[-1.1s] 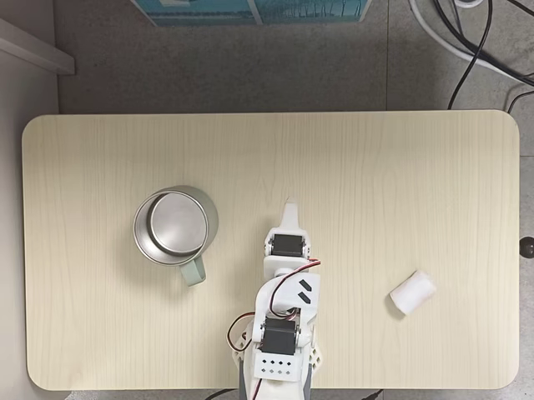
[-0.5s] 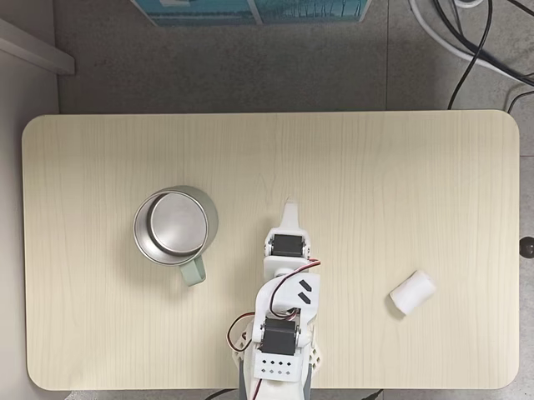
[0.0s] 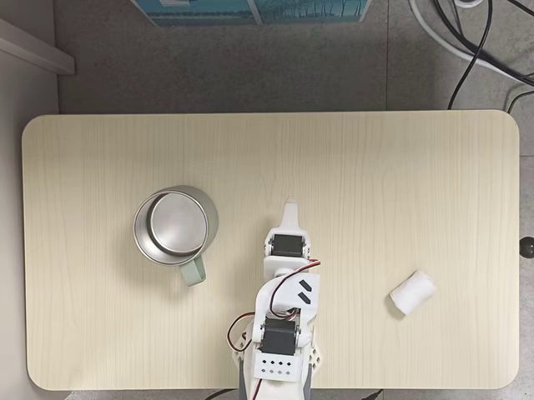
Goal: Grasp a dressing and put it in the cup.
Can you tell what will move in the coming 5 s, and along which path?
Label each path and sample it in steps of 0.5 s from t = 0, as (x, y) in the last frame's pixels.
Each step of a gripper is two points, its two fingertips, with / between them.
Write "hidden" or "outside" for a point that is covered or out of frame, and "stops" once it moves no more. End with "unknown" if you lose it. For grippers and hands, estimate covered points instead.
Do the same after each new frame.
white gauze dressing roll: (412, 292) (412, 292) (412, 292) (412, 292) (412, 292) (412, 292) (412, 292) (412, 295) (412, 297) hidden (427, 275)
white robot gripper: (290, 198)/(290, 202) (296, 215)/(295, 220) (306, 229)/(305, 237) (325, 238)/(324, 253) (349, 249)/(349, 271) (394, 270)/(403, 303) (411, 278)/(421, 313) (407, 282)/(418, 310) (403, 287)/(416, 307) (408, 280)/(415, 300) (414, 264)/(418, 284)

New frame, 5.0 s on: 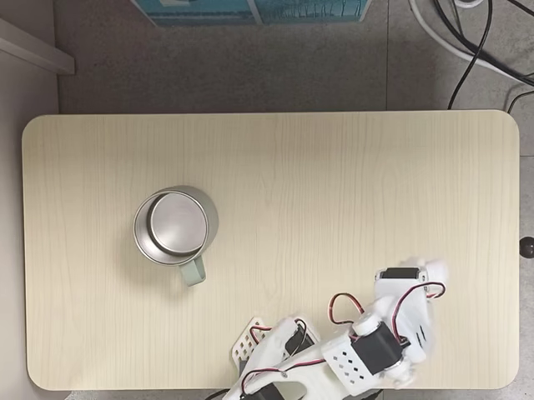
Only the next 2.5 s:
white gauze dressing roll: (427, 275) (335, 255) (242, 235) (181, 224) (167, 221) (172, 223)
white robot gripper: (414, 264)/(418, 284) (322, 248)/(331, 264) (230, 232)/(245, 245) (168, 222)/(187, 235) (155, 219)/(174, 231) (160, 221)/(179, 233)

